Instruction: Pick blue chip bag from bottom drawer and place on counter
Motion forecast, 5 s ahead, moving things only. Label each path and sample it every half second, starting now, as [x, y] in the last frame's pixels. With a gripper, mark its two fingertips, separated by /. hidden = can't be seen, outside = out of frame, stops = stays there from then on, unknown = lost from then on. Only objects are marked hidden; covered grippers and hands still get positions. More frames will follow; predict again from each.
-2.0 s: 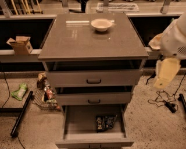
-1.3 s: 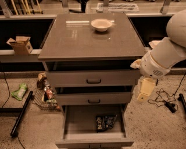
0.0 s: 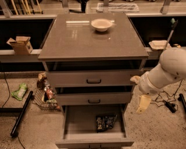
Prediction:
robot gripper with yellow fingers: [131, 79]/[139, 112] [130, 83]/[137, 115] [129, 86]/[135, 117] [127, 90]/[134, 119] [125, 95]/[133, 122] [124, 98]/[132, 124] [123, 101]/[130, 127] [122, 104]/[128, 129] [121, 105]/[126, 130] [119, 107]/[123, 131] [117, 109]/[121, 132]

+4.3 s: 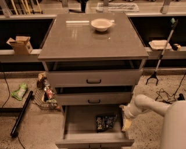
robot gripper with yellow fingers: [120, 106]/[123, 131] [118, 109]/[122, 132] [115, 109]/[119, 132] [112, 109]/[116, 132] [109, 110]/[113, 132] [106, 111]/[110, 133] [105, 111]/[108, 133] [106, 112]/[108, 131] [107, 113]/[108, 130] [107, 117]/[107, 127] [109, 118]/[108, 127]

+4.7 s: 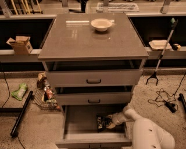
blue chip bag: [105, 123] [107, 123] [107, 124] [108, 124] [108, 124] [107, 126] [105, 126] [103, 127] [102, 125] [101, 120] [100, 114]
robot gripper with yellow fingers: [107, 117]/[107, 127] [110, 118]/[109, 127] [111, 119]/[110, 127] [112, 119]/[111, 127] [111, 119]/[111, 127] [110, 120]/[111, 129] [109, 120]/[111, 129] [107, 119]/[110, 129] [106, 117]/[109, 126] [105, 112]/[108, 121] [105, 106]/[107, 116]

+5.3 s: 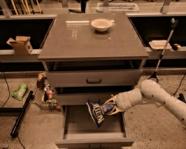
blue chip bag: [100, 112] [102, 103] [103, 94] [105, 80] [107, 67] [106, 64] [106, 55] [107, 40] [108, 33] [110, 29] [111, 28]
robot gripper with yellow fingers: [104, 104]/[107, 114] [106, 97]/[108, 106] [107, 87]/[109, 97] [109, 72]/[111, 82] [112, 57]/[113, 69] [111, 54]/[113, 66] [110, 44]/[111, 57] [113, 32]/[111, 44] [115, 26]/[112, 37] [117, 22]/[113, 33] [118, 21]/[113, 32]

